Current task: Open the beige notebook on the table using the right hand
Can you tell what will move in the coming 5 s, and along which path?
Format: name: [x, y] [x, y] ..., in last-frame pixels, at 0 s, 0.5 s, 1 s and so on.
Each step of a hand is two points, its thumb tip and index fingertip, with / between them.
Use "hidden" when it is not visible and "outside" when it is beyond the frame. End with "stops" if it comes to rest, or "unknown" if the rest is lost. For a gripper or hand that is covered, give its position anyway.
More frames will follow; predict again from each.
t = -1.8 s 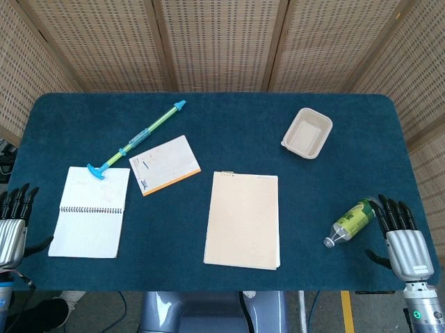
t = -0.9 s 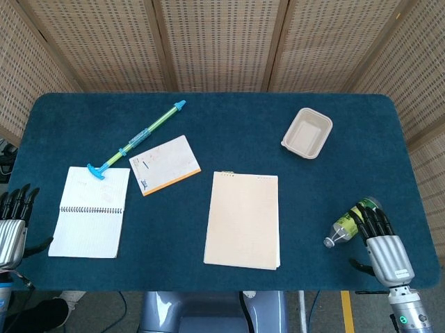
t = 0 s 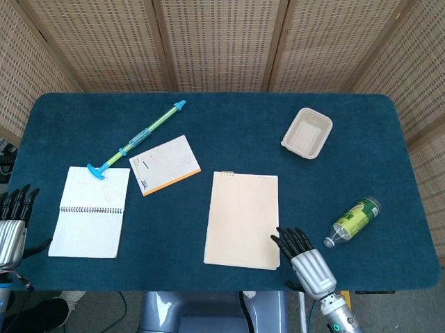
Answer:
beige notebook: [243, 220] [243, 220] [243, 220] [243, 220] [243, 220] [243, 219] [243, 219] [243, 219] [243, 218] [243, 209] [242, 201]
right robot hand: [285, 282]/[271, 236] [263, 283]/[247, 237] [254, 279]/[240, 234] [253, 278]/[241, 233] [250, 273]/[241, 231] [251, 267]/[243, 229] [251, 267]/[245, 229] [252, 267]/[245, 230] [252, 265]/[246, 229] [256, 253]/[247, 221] [254, 240]/[243, 209]

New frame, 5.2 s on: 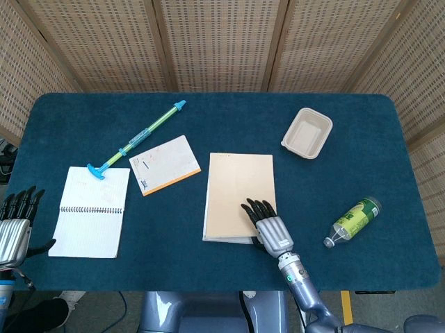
beige notebook: [241, 198] [239, 194] [241, 200] [248, 216] [257, 235] [266, 252] [270, 262] [271, 266] [266, 260] [261, 245] [265, 228]
left robot hand: [56, 239]/[44, 189] [57, 239]/[45, 190] [57, 240]/[47, 190] [58, 241]/[49, 191] [60, 241]/[51, 191] stops
right robot hand: [252, 237]/[241, 205] [253, 224]/[244, 204] [256, 222]/[248, 208] [266, 233]/[257, 221] [282, 252]/[273, 241] [296, 269]/[286, 259] [300, 279]/[289, 269] [290, 257]/[282, 248] [269, 210]/[263, 204] [253, 174]/[248, 168] [260, 145]/[256, 137]

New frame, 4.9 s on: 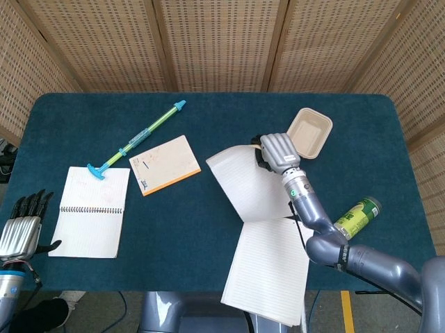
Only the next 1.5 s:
beige notebook: [263, 233] [273, 210] [275, 209] [277, 209]
right robot hand: [256, 148]/[252, 142] [275, 132]/[275, 117] [278, 150]/[278, 115] [279, 162]/[280, 114]

